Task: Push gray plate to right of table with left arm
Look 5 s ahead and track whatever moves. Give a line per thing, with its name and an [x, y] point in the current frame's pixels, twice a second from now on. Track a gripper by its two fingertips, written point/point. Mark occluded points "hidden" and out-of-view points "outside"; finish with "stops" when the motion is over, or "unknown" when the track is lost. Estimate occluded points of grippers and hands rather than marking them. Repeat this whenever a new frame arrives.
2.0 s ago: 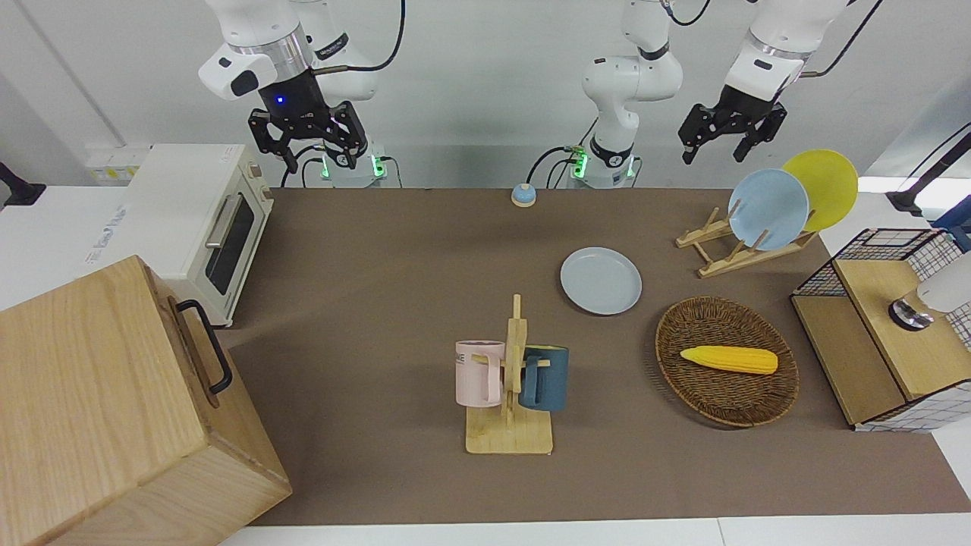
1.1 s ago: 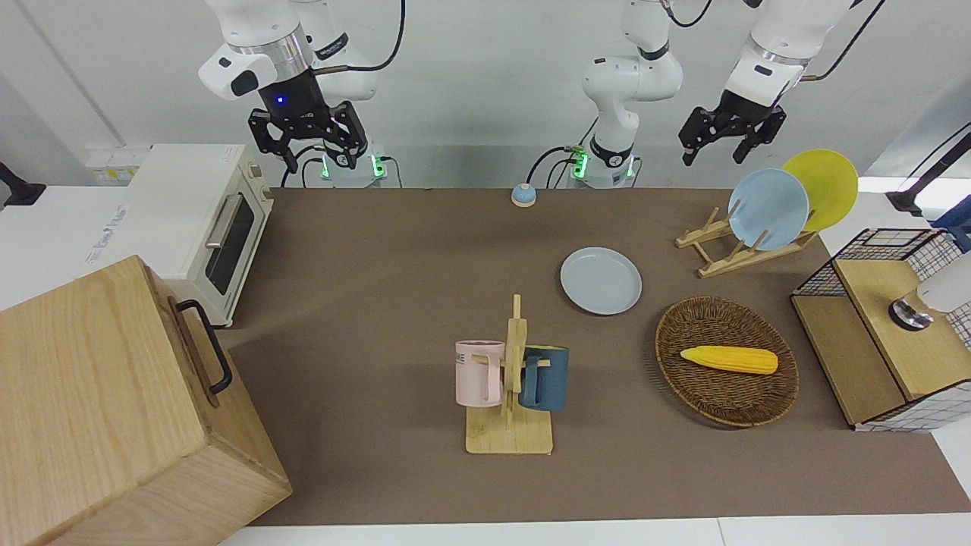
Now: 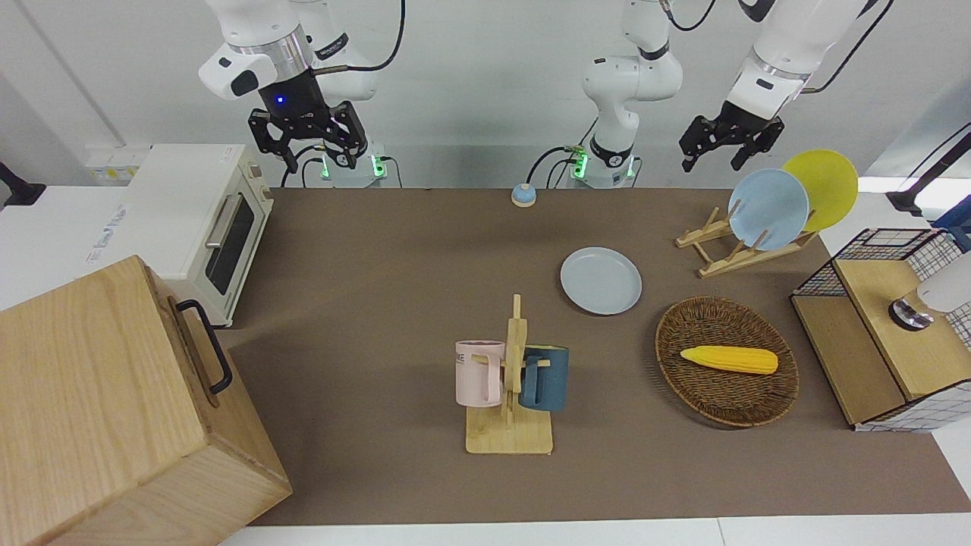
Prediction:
robot's left gripper: [687, 168]/[733, 167] [677, 186]/[722, 186] [669, 212]/[711, 210] [657, 229]/[697, 228] [644, 242]/[681, 240] [631, 253]/[666, 251] [624, 259]/[658, 258] [618, 266]/[652, 265] [619, 270]/[642, 269] [626, 271]/[630, 271] [625, 272]/[627, 272]

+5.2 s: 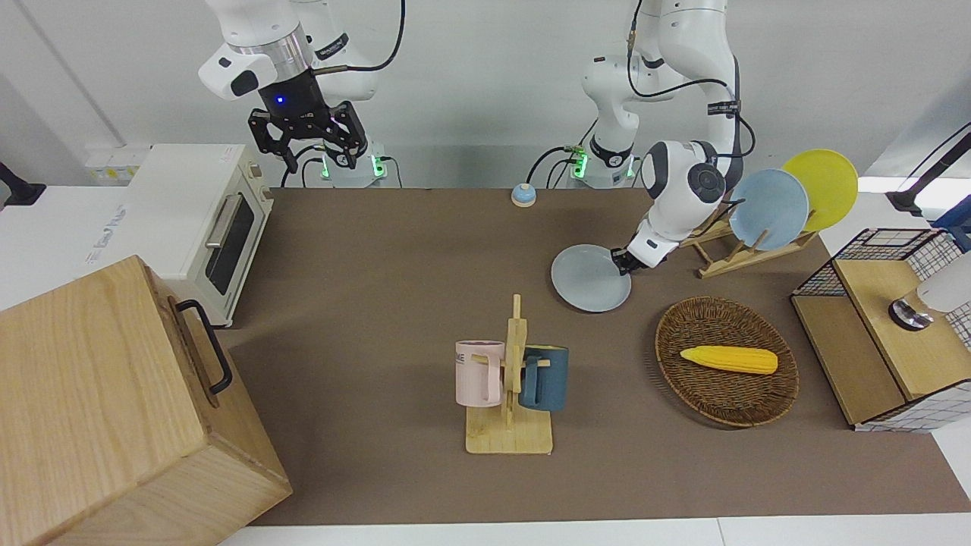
gray plate: [590, 278] [578, 276] [559, 274] [539, 273] [519, 272] [499, 270] [482, 270] [469, 271] [456, 271] [442, 271] [429, 271]
robot's left gripper: [622, 272]/[624, 272] [611, 271]/[613, 271] [590, 270]/[592, 270] [573, 269]/[575, 269] [552, 267]/[554, 266] [533, 266]/[535, 266] [517, 265]/[519, 265] [500, 267]/[502, 267] [492, 267]/[494, 267] [476, 266]/[478, 266] [465, 265]/[466, 265]

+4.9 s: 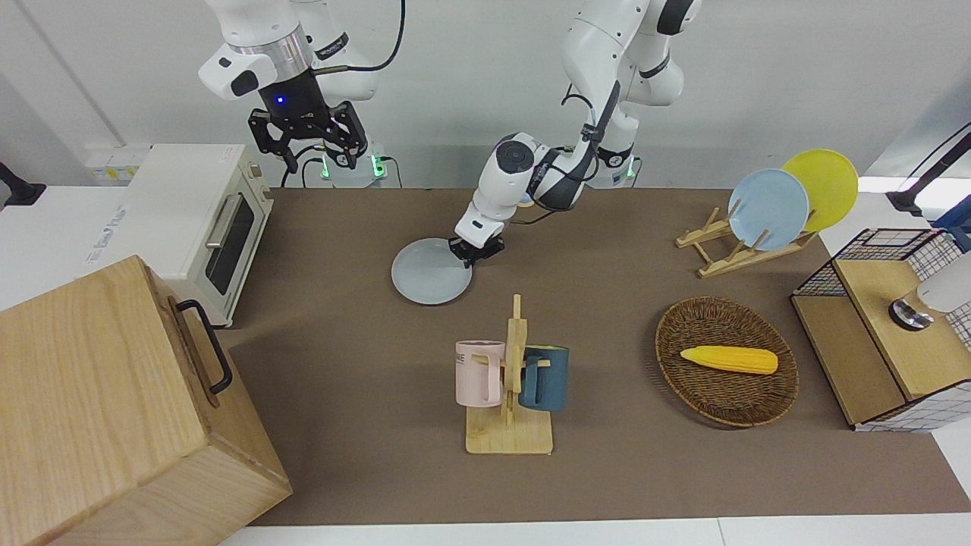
robot's left gripper: [467, 265]/[468, 265] [459, 265]/[463, 265] [445, 268]/[469, 266] [441, 260]/[477, 257] [470, 247]/[508, 245] [521, 232]/[561, 232] [583, 236]/[624, 236] [649, 225]/[691, 225] [675, 202]/[719, 201] [687, 175]/[734, 175] [688, 175]/[735, 174]

